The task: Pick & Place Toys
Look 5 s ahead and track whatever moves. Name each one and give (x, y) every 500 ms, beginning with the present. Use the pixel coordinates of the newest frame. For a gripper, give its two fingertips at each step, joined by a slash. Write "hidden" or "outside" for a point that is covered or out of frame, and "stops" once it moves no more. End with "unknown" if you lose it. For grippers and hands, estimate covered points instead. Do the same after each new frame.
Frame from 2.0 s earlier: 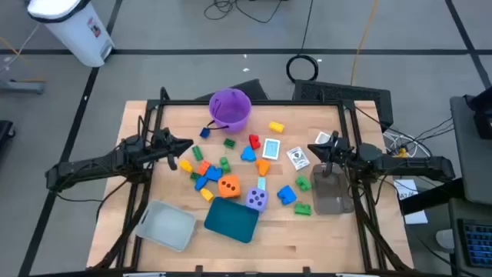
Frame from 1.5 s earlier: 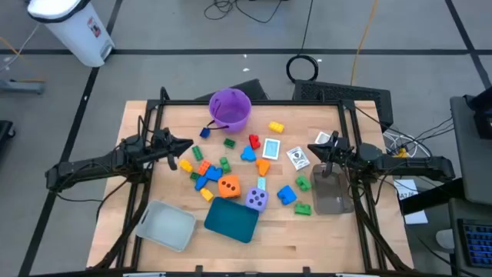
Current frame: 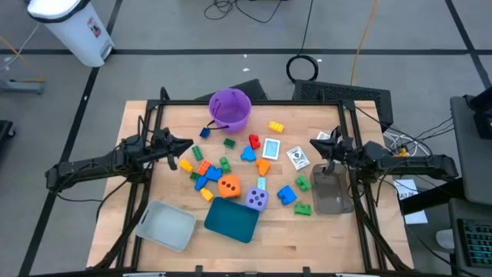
robot's left gripper: (194, 142)/(195, 143) (194, 142)/(195, 143) (186, 131)/(186, 132) (185, 124)/(185, 126) (200, 118)/(200, 120) (210, 122)/(211, 124) (206, 98)/(209, 106) (195, 77)/(198, 87) (199, 82)/(200, 92) stops
robot's right gripper: (310, 140)/(310, 140) (296, 126)/(297, 125) (278, 120)/(278, 120) (259, 121)/(259, 120) (252, 124)/(252, 124) (253, 120)/(254, 118) (262, 113)/(269, 102) (268, 119)/(276, 106) (267, 128)/(274, 116) (273, 129)/(280, 118) (276, 131)/(283, 121)

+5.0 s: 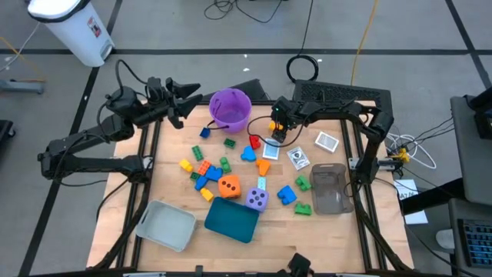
long yellow toy brick: (276, 126) (276, 125) (275, 125) (275, 124) (276, 124) (276, 124) (275, 124) (273, 122) (270, 112) (254, 120) (239, 147)
robot's left gripper: (201, 85)/(203, 95) (202, 86)/(204, 96) (202, 86)/(204, 96) (202, 87)/(204, 97) (202, 87)/(205, 97) (202, 87)/(205, 97) (202, 86)/(204, 96) (202, 87)/(204, 96) (204, 92)/(207, 102) (219, 116)/(222, 129) (228, 134)/(228, 150)
robot's right gripper: (276, 131)/(283, 121) (278, 129)/(281, 124) (276, 128)/(280, 123) (274, 128)/(280, 119) (276, 130)/(282, 122) (274, 130)/(280, 122) (273, 129)/(278, 124) (272, 127)/(275, 123) (266, 117)/(269, 111) (253, 128)/(255, 120) (240, 152)/(241, 144)

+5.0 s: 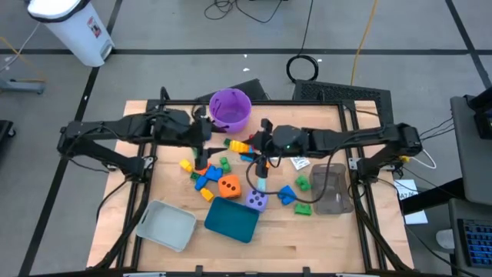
long yellow toy brick: (239, 147) (239, 148) (239, 147) (234, 147) (224, 147) (211, 156) (209, 176) (215, 199) (224, 210) (221, 206) (225, 216)
robot's left gripper: (228, 134)/(228, 150) (239, 142)/(238, 158) (239, 139)/(238, 152) (238, 142)/(238, 151) (229, 139)/(229, 148) (206, 151)/(205, 159) (209, 177)/(207, 184) (215, 196)/(213, 204) (228, 207)/(224, 214) (224, 204)/(221, 211) (224, 201)/(221, 209)
robot's right gripper: (240, 152)/(241, 144) (239, 154)/(241, 146) (239, 155)/(240, 147) (238, 154)/(239, 146) (243, 150)/(245, 137) (245, 149)/(247, 136) (242, 150)/(245, 139) (242, 146)/(246, 135) (243, 152)/(248, 142) stops

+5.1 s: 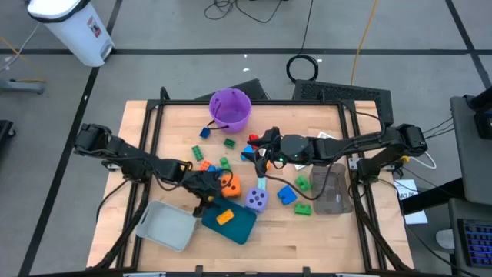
red toy block: (254, 142) (254, 142) (254, 142) (254, 142) (254, 142) (254, 142) (254, 142) (255, 142) (251, 145) (232, 158) (232, 158)
small dark green brick: (229, 143) (229, 143) (229, 143) (229, 143) (229, 143) (229, 143) (229, 143) (229, 143) (227, 144) (218, 151) (216, 150)
robot's left gripper: (224, 200)/(221, 208) (230, 180)/(227, 189) (213, 148)/(207, 159) (214, 136)/(210, 147) (216, 130)/(212, 140) (217, 132)/(214, 142) stops
robot's right gripper: (242, 152)/(247, 143) (242, 152)/(247, 142) (247, 153)/(252, 144) (248, 130)/(254, 125) (239, 133)/(247, 128) (245, 142)/(253, 136) (252, 142)/(260, 136) (256, 145)/(264, 139) (258, 145)/(263, 141) (249, 140)/(250, 139) (240, 152)/(241, 150)

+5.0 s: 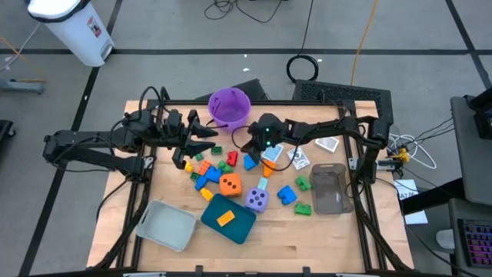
light blue toy block: (250, 162) (250, 162) (250, 162) (251, 162) (248, 163) (245, 165) (242, 162) (240, 150) (240, 140) (241, 137) (241, 135)
robot's left gripper: (218, 134)/(216, 144) (219, 136)/(217, 146) (219, 134)/(217, 143) (220, 133)/(219, 142) (221, 133)/(219, 142) (221, 133)/(219, 142) (221, 133)/(219, 142) (221, 133)/(219, 142) (220, 124)/(220, 129) (233, 122)/(233, 123) (242, 130)/(241, 131)
robot's right gripper: (240, 152)/(241, 150) (248, 172)/(248, 161) (251, 167)/(251, 154) (251, 170)/(251, 157) (249, 169)/(249, 158) (248, 165)/(248, 160) (246, 159)/(246, 158) (242, 148)/(242, 147) (246, 121)/(246, 120) (245, 129)/(245, 129) (246, 126)/(246, 126)

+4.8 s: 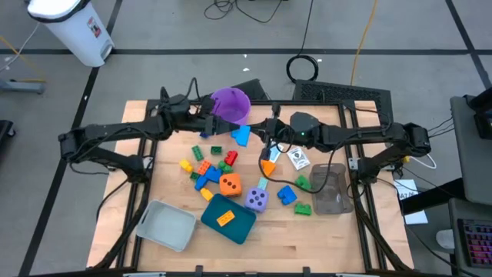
light blue toy block: (241, 135) (241, 134) (241, 126) (241, 124) (241, 128) (241, 129) (239, 127) (213, 114) (181, 121) (200, 151) (224, 187)
robot's left gripper: (240, 128)/(240, 128) (242, 131)/(241, 131) (241, 135)/(241, 135) (241, 134)/(241, 134) (242, 131)/(241, 132) (241, 133)/(241, 133) (242, 129)/(240, 130) (220, 114)/(215, 118) (183, 118)/(178, 125) (206, 151)/(204, 158) (225, 190)/(225, 198)
robot's right gripper: (246, 126)/(246, 126) (246, 122)/(246, 122) (246, 117)/(246, 117) (246, 117)/(246, 117) (246, 119)/(246, 119) (246, 120)/(246, 119) (247, 120)/(249, 115) (265, 108)/(269, 98) (269, 122)/(272, 114) (262, 138)/(264, 131) (267, 169)/(267, 161)

